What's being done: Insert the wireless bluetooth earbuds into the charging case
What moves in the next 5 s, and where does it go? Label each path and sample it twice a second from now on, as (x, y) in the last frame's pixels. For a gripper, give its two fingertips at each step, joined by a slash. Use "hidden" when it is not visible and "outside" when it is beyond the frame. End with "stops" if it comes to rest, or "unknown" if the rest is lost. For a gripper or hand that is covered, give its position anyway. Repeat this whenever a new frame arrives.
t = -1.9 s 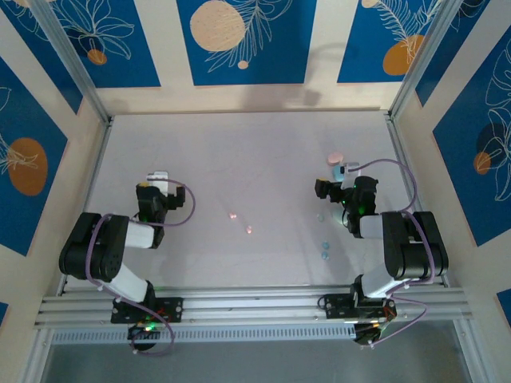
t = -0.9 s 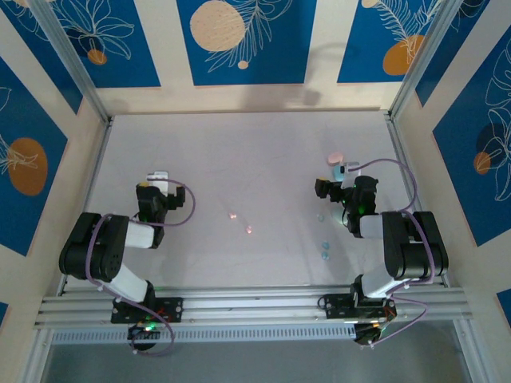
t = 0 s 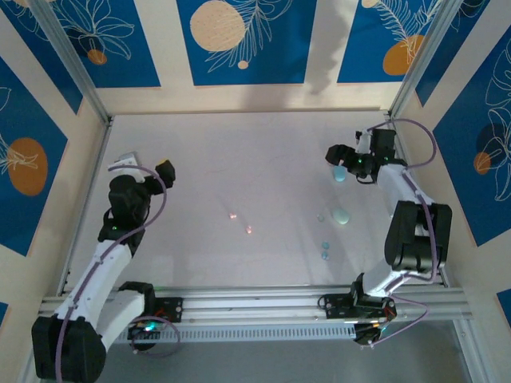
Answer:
blue charging case: (339, 173) (339, 173) (339, 173) (339, 173) (327, 177) (311, 181) (276, 181) (260, 183) (262, 181) (265, 181) (267, 176)
robot's left gripper: (137, 169)/(164, 161) (166, 165)/(190, 159) (158, 178)/(184, 171) (166, 177)/(189, 172) (166, 180)/(189, 174) (166, 180)/(189, 174) (189, 179)/(203, 173) (243, 180)/(254, 179) (255, 180)/(263, 180) (262, 179)/(265, 179) (262, 170)/(264, 169)
robot's right gripper: (329, 155)/(347, 163) (335, 164)/(351, 170) (331, 170)/(349, 172) (332, 171)/(347, 172) (331, 175)/(341, 174) (310, 180)/(319, 178) (269, 184)/(275, 177) (256, 190)/(260, 179) (256, 191)/(260, 180) (261, 191)/(268, 178) (277, 188)/(287, 171)

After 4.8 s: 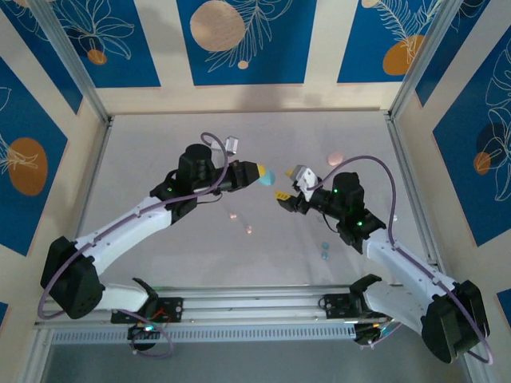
robot's left gripper: (261, 172)/(263, 171) (263, 168)/(265, 166) (264, 167)/(265, 165) (264, 167)/(266, 165) (260, 169)/(266, 166) (262, 171)/(267, 183) (262, 176)/(265, 190) stops
robot's right gripper: (276, 191)/(286, 174) (273, 183)/(281, 167) (269, 179)/(275, 163) (269, 179)/(274, 165) (270, 177)/(273, 167) (270, 180)/(270, 170) (270, 185)/(270, 176) (270, 184)/(269, 174) (269, 182)/(269, 172) (271, 181)/(271, 168) (272, 167)/(275, 156)

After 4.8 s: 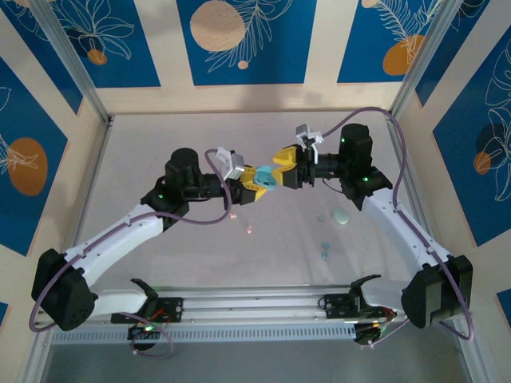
robot's right gripper: (272, 172)/(274, 159) (269, 170)/(272, 161) (270, 172)/(275, 156) (271, 176)/(276, 160) (268, 183)/(271, 163) (266, 184)/(268, 166) (269, 176)/(271, 161) (268, 171)/(270, 159) (266, 169)/(267, 166) stops

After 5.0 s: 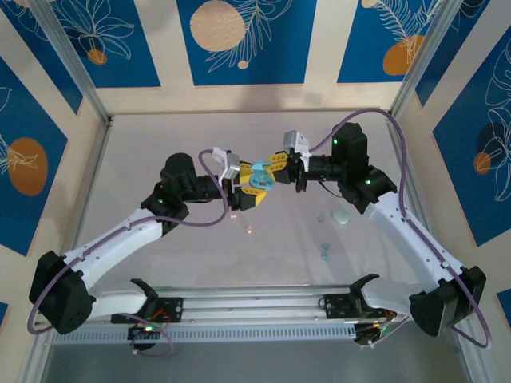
blue charging case: (262, 176) (261, 175) (261, 175) (261, 175) (259, 175) (255, 175) stops
robot's right gripper: (264, 168)/(265, 165) (264, 167)/(264, 165) (264, 168)/(264, 165) (264, 168)/(264, 166) (263, 173)/(266, 160) (286, 159)/(300, 148) (325, 225)/(335, 234) (325, 238)/(334, 246) (321, 242)/(330, 249) (319, 247)/(329, 253) (318, 250)/(327, 255)

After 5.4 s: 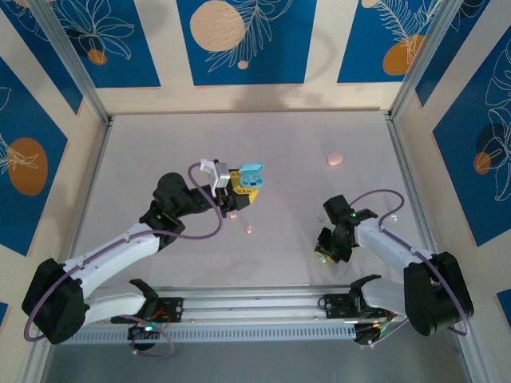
blue earbud: (323, 259) (313, 253) (302, 248) (301, 247) (301, 247) (302, 247) (303, 247) (303, 247) (303, 247) (297, 227) (292, 207)
robot's right gripper: (320, 252)/(327, 256) (312, 248)/(316, 250) (297, 243)/(303, 244) (297, 243)/(304, 244) (295, 241)/(303, 241) (295, 242)/(303, 242) (297, 244)/(305, 244) (299, 243)/(305, 243) (299, 243)/(305, 243) (294, 219)/(298, 220) (291, 184)/(292, 186)

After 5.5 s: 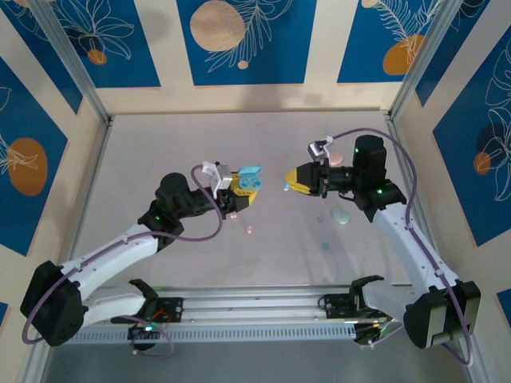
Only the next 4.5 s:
blue earbud: (287, 187) (270, 185) (253, 183) (252, 182) hidden hidden hidden hidden (256, 181) (255, 181)
robot's right gripper: (285, 178)/(285, 181) (266, 175)/(267, 177) (252, 175)/(254, 176) (247, 175)/(249, 176) (244, 176)/(248, 176) (247, 176)/(251, 176) (247, 177)/(254, 177) (274, 180)/(282, 176) (335, 208)/(343, 218) (322, 228)/(332, 239)

